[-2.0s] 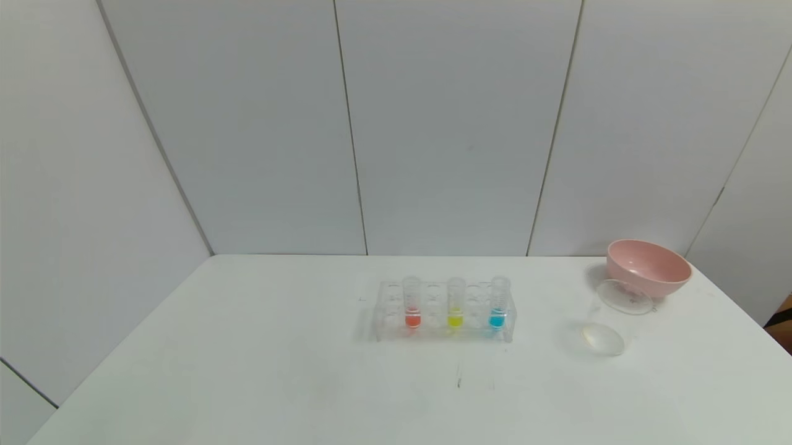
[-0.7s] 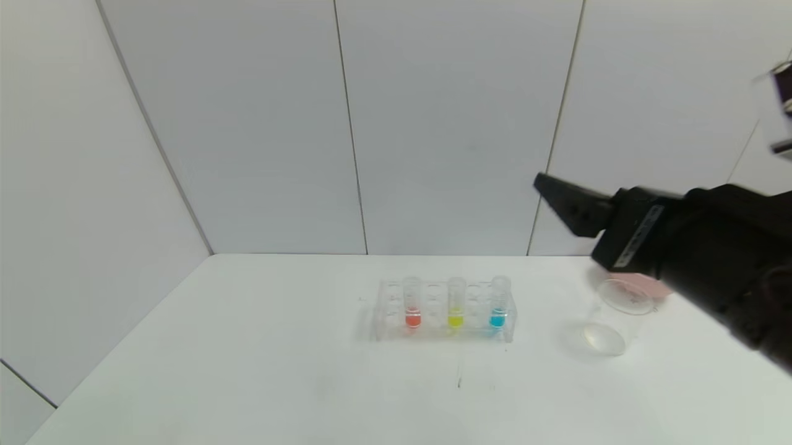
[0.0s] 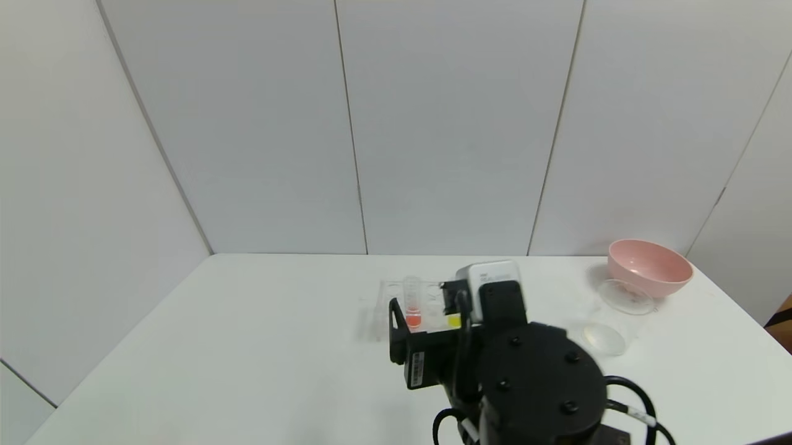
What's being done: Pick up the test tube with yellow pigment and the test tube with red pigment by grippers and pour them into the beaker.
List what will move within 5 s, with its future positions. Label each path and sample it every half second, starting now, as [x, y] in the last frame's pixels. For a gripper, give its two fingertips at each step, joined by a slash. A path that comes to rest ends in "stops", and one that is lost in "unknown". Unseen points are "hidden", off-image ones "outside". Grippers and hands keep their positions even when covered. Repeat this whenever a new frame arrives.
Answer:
test tube with red pigment: [412, 307] [412, 307] hidden hidden hidden hidden hidden hidden [621, 197] [680, 213] [724, 242]
robot's right gripper: [398, 304]/[475, 295] [375, 330]/[442, 319] [382, 307]/[441, 301] [387, 294]/[442, 290] [399, 293]/[437, 291] [409, 291]/[424, 290] [407, 274]/[422, 272] [410, 218]/[427, 217] [537, 189]/[555, 190] [678, 196]/[697, 195] [710, 237]/[728, 229]

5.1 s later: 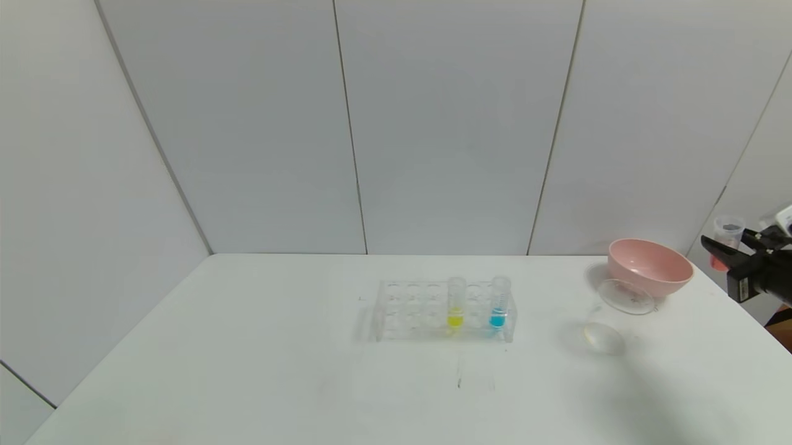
test tube with red pigment: [724, 246] [697, 263] [687, 276] [684, 274] [680, 268] [672, 267] [670, 266] [671, 265] [674, 264] [674, 261] [670, 241]
robot's right gripper: [708, 241]/[726, 232] [680, 263]/[694, 251] [672, 279]/[682, 266] [670, 279]/[677, 265] [664, 270]/[670, 255] [663, 271]/[667, 257] [661, 269]/[665, 255] [664, 272]/[666, 257] [666, 270]/[667, 255] [670, 266]/[671, 252] [669, 257]/[671, 242]

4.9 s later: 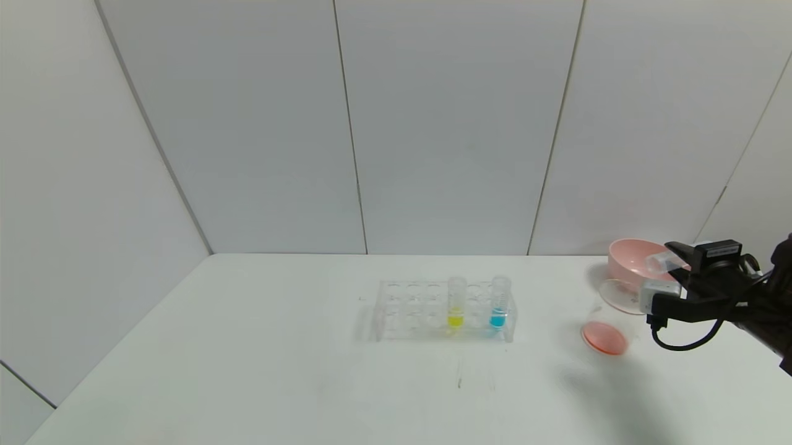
test tube with red pigment: [673, 258] [660, 195] [667, 211] [662, 241] [652, 259] [642, 263] stops
robot's right gripper: [670, 263]/[671, 249] [662, 194]/[674, 180] [659, 199]/[675, 195] [656, 223]/[671, 222] [642, 227]/[683, 222] [663, 165]/[725, 159] [610, 162]/[679, 178] [505, 292]/[579, 293] [453, 345]/[522, 335] [433, 316]/[493, 313] [433, 301]/[488, 300]

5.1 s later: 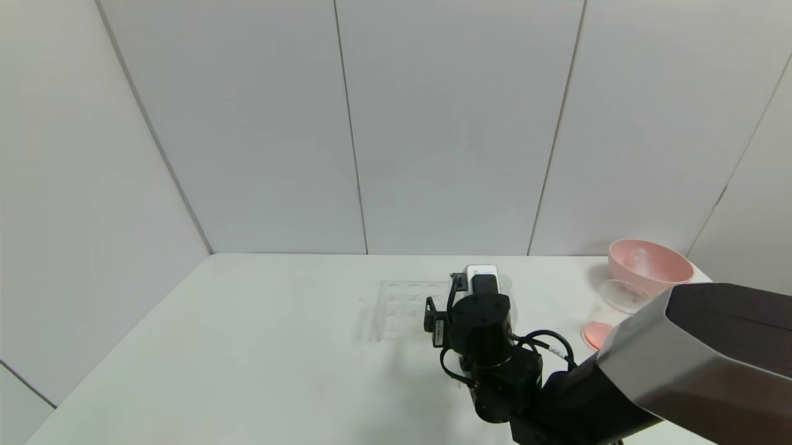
test tube with yellow pigment: hidden hidden hidden hidden [476, 242] [600, 232] [726, 230] [726, 251] [713, 248] [698, 251] [684, 254]
robot's right gripper: [433, 299]/[487, 299] [446, 295]/[472, 294] [450, 290]/[464, 289] [448, 272]/[463, 270] [464, 229]/[480, 228] [586, 217]/[605, 215] [710, 223]/[730, 218] [712, 252]/[729, 240] [697, 249]/[711, 236] [674, 256]/[684, 242] [668, 260]/[676, 246]

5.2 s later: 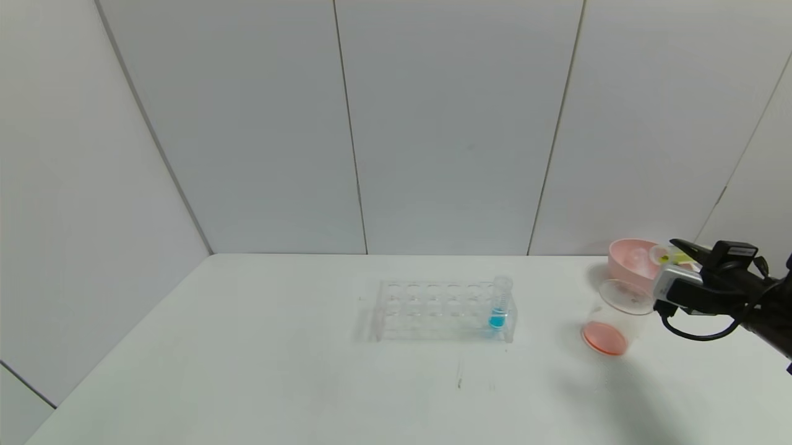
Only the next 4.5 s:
test tube with yellow pigment: [678, 255] [679, 252] [680, 249] [681, 243] [683, 223] [684, 202] [665, 234] [637, 258] stops
robot's right gripper: [668, 260]/[675, 246] [673, 256]/[679, 242] [674, 252]/[679, 238] [673, 248]/[677, 234] [675, 212]/[683, 198] [673, 190]/[691, 184] [657, 225]/[673, 223] [645, 239]/[682, 235] [688, 191]/[748, 187] outside

